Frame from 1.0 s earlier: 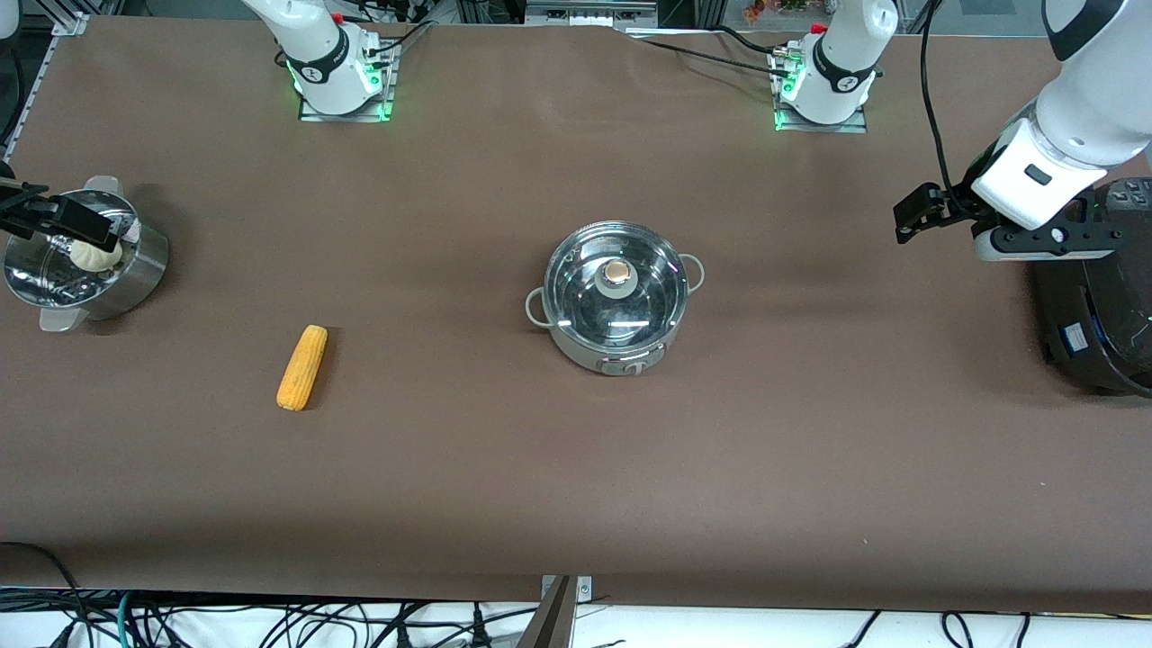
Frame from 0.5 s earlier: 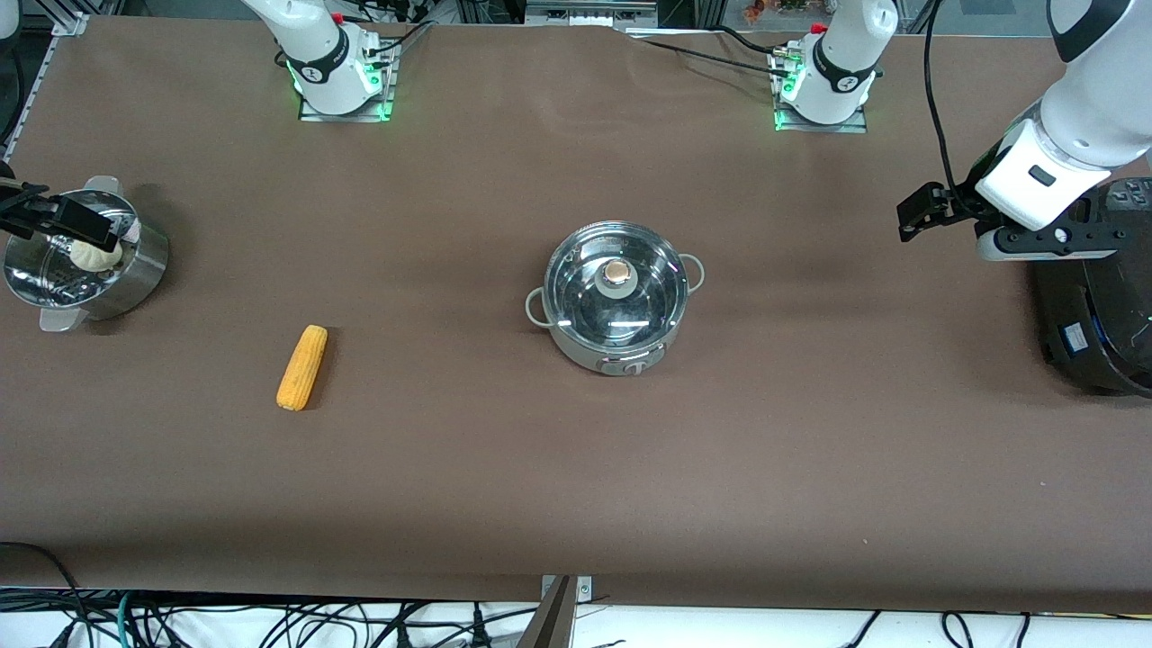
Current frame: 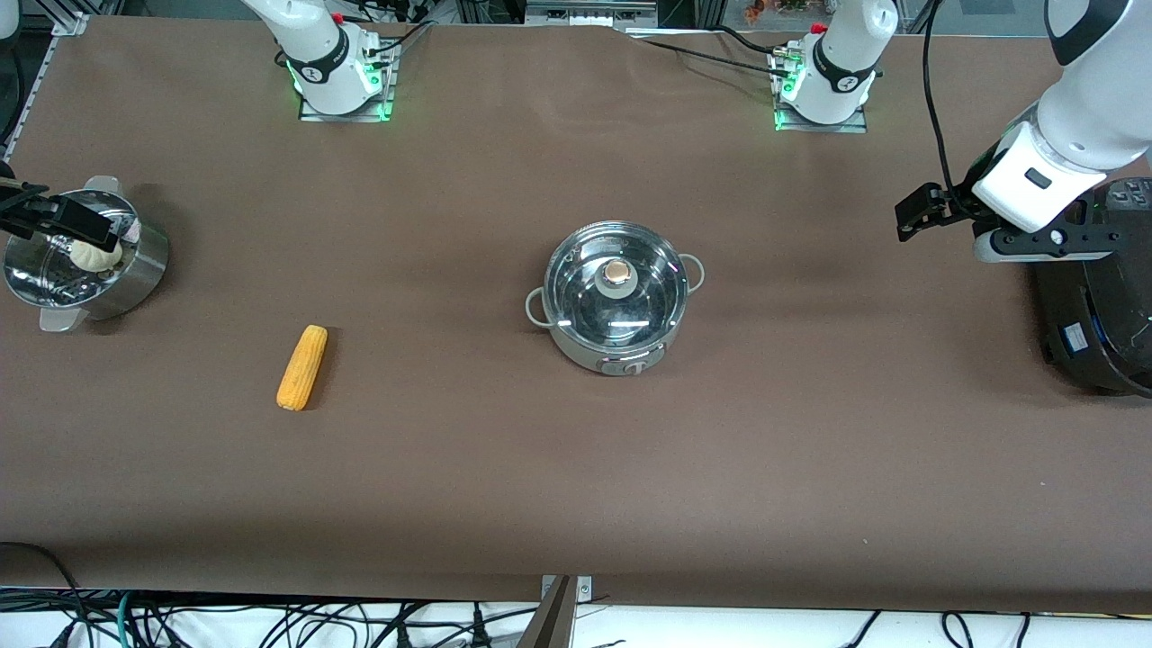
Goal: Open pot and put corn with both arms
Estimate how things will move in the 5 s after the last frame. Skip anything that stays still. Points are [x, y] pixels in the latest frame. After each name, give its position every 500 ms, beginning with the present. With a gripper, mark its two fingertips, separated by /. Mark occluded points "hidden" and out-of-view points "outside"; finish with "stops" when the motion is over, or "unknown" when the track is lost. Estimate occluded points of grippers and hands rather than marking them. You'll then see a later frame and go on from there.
yellow corn cob: [302, 367] [302, 367] [302, 367] [302, 367] [302, 367] [303, 366] [307, 360] [383, 299] [537, 266] [605, 290] [614, 304]
glass lid with knob: [616, 286] [616, 286] [616, 286] [616, 286] [616, 286] [630, 289] [706, 302] [829, 328] [847, 344] [826, 348] [824, 349]
robot's left gripper: [902, 234]/[972, 232] [840, 238]/[910, 243] [645, 238]/[706, 242] [598, 270]/[653, 275] [595, 272]/[647, 277] [602, 275]/[630, 278] [648, 292]/[679, 294] [884, 317]/[917, 324] [830, 341]/[856, 348] [837, 332]/[888, 345] [910, 261]/[986, 268]
robot's right gripper: [34, 232]/[110, 244] [34, 232]/[110, 244] [35, 233]/[110, 245] [144, 310]/[202, 318] [236, 370]/[284, 377] [271, 373]/[315, 378] [297, 373]/[323, 375] [331, 309]/[357, 314] [540, 269]/[560, 272] [611, 287]/[628, 290] [597, 295]/[628, 300]

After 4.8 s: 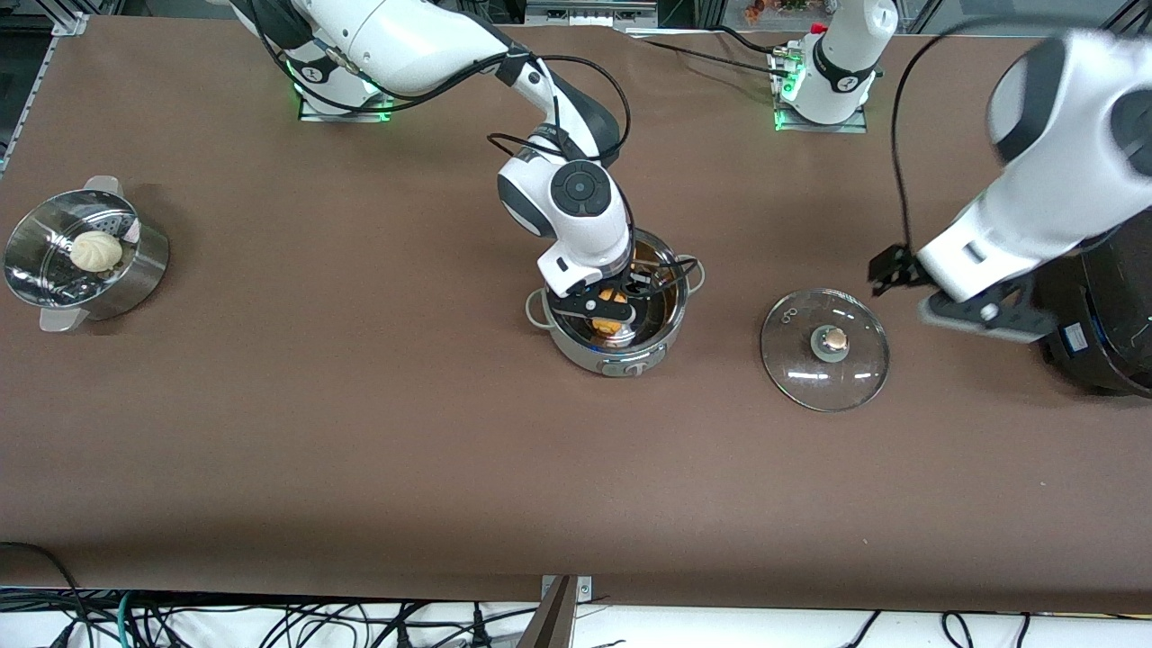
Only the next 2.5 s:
robot's left gripper: [875, 292]/[942, 305] [910, 267]/[984, 268] [918, 240]/[993, 238] [922, 229]/[994, 225] stops
robot's right gripper: [607, 294]/[625, 297] [544, 295]/[599, 302] [199, 332]/[262, 348] [95, 287]/[158, 312] [32, 237]/[106, 253] [41, 227]/[115, 241]

